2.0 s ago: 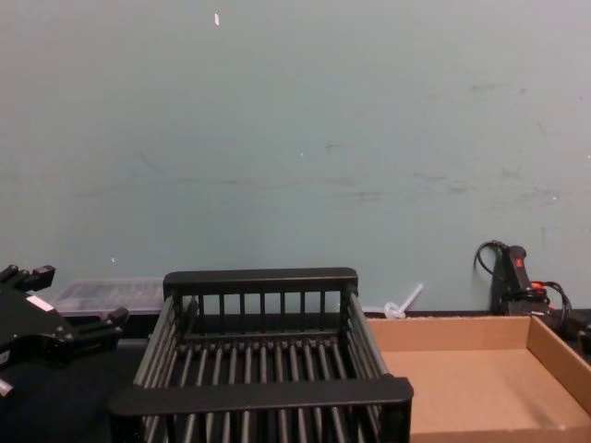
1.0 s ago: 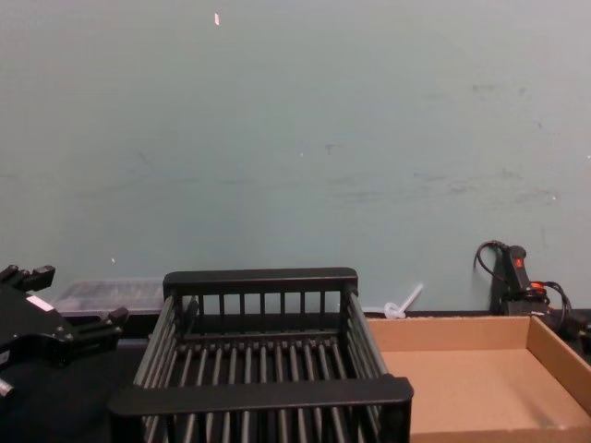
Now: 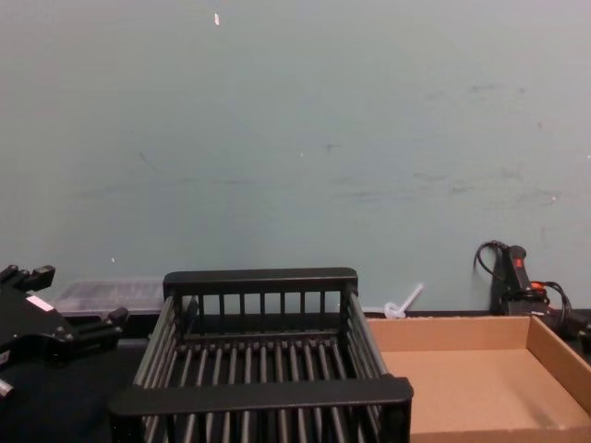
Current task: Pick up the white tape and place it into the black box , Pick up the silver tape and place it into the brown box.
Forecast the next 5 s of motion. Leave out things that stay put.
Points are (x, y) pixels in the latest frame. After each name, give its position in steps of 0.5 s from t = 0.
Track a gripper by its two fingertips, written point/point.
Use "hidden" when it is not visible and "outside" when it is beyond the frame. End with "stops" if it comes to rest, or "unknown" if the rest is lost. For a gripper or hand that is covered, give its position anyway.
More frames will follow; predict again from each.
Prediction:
right gripper: (583, 340)/(589, 293) (578, 368)/(589, 319) (573, 396)/(589, 344) (569, 418)/(589, 364) outside outside outside outside outside outside outside

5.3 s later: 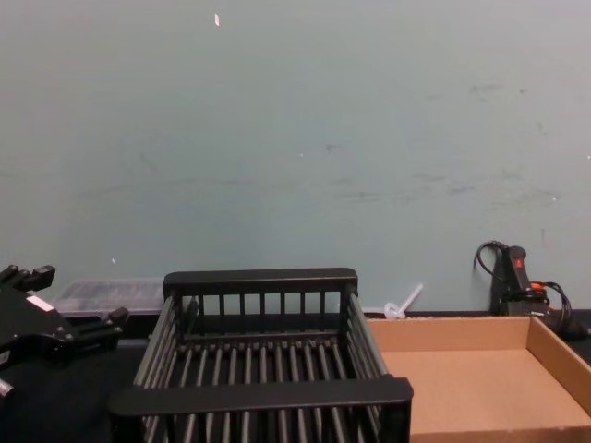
silver tape roll: hidden (552, 441) (540, 367) (508, 321) (494, 333) (486, 358) (480, 377) stops
right gripper: outside (560, 428)/(576, 416) (547, 346)/(561, 338) (515, 301)/(529, 293) (497, 304)/(523, 291) (482, 316)/(524, 295) (468, 327)/(527, 299) (460, 330)/(535, 297) (461, 328)/(538, 295) (465, 338)/(538, 308) (469, 374)/(531, 352)

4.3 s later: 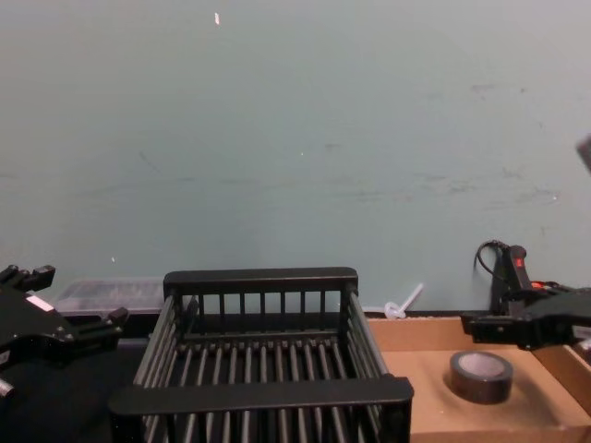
right gripper: (464, 324)/(541, 291) (468, 360)/(534, 334) (472, 395)/(527, 378) (476, 431)/(520, 422) outside outside outside outside outside outside outside

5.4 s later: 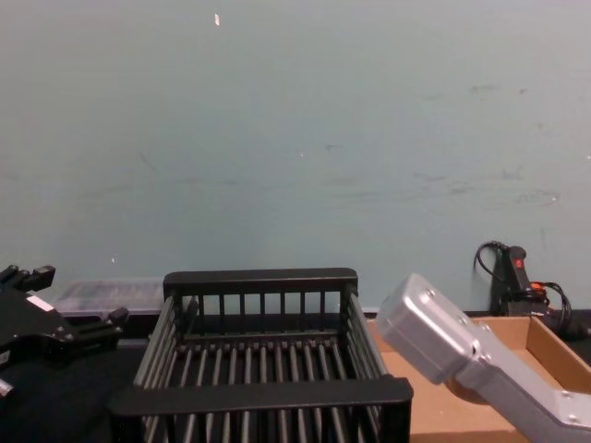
white tape roll: hidden hidden hidden hidden hidden hidden (295, 398) (300, 302) (288, 298) (278, 322) (280, 352)
right gripper: outside outside outside outside outside outside (311, 358)/(319, 344) (316, 268)/(326, 258) (306, 271)/(316, 262) (292, 285)/(310, 273) (283, 290)/(316, 269)

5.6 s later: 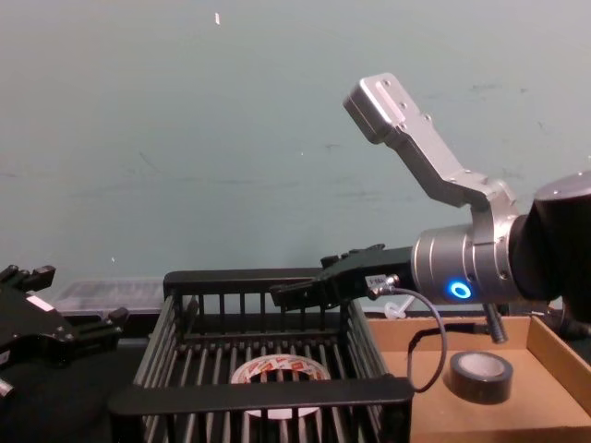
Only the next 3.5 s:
right gripper: (273, 295)/(324, 265) (271, 296)/(327, 263) (314, 259)/(371, 227) (429, 233)/(497, 203) (499, 292)/(567, 246) (505, 322)/(573, 275) stops

